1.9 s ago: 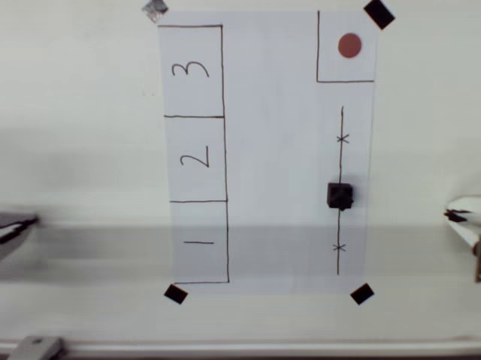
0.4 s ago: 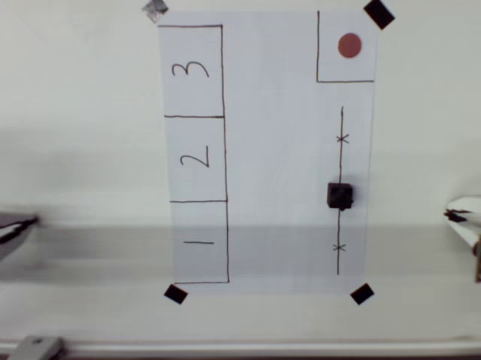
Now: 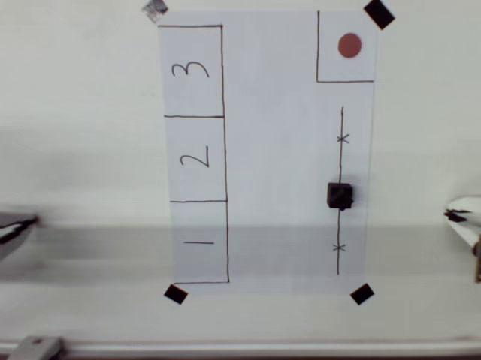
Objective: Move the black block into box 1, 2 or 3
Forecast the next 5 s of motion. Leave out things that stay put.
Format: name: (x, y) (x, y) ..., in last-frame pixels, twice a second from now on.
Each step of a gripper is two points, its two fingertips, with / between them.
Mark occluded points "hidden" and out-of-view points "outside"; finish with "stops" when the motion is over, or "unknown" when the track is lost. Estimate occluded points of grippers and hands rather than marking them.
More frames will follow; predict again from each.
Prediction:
gripper: (447, 209)/(447, 209) (447, 209)/(447, 209) (447, 209)/(447, 209) (447, 209)/(447, 209) (447, 209)/(447, 209) (447, 209)/(447, 209) (447, 209)/(447, 209) (448, 215)/(447, 225) (397, 218)/(396, 241) (365, 216)/(365, 256) (349, 214)/(351, 258)

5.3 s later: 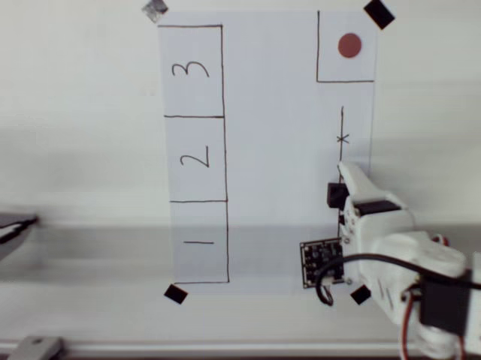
black block: (340, 196) (339, 201) (333, 209) (303, 210) (255, 189) (213, 160) (198, 160) (198, 155) (197, 151) stops
gripper: (341, 211)/(343, 254) (334, 210)/(336, 240) (335, 211)/(335, 224) (302, 219)/(301, 233) (253, 190)/(251, 205) (215, 167)/(212, 182) (201, 164)/(198, 179) (204, 160)/(202, 175) (204, 160)/(198, 197) (213, 174)/(207, 213) (262, 200)/(261, 213)

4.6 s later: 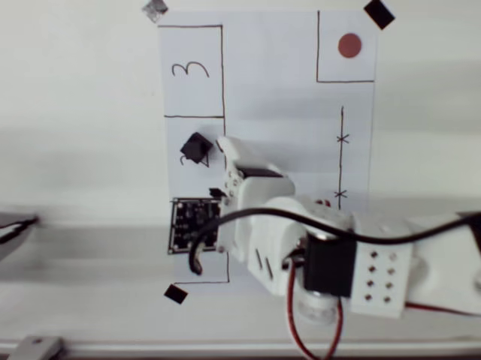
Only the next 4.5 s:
gripper: (218, 183)/(212, 223) (275, 206)/(275, 211) (342, 230)/(342, 230) (397, 238)/(397, 238) (412, 234)/(412, 234) (412, 226)/(412, 226) (415, 217)/(415, 217) (447, 209)/(447, 209) stops

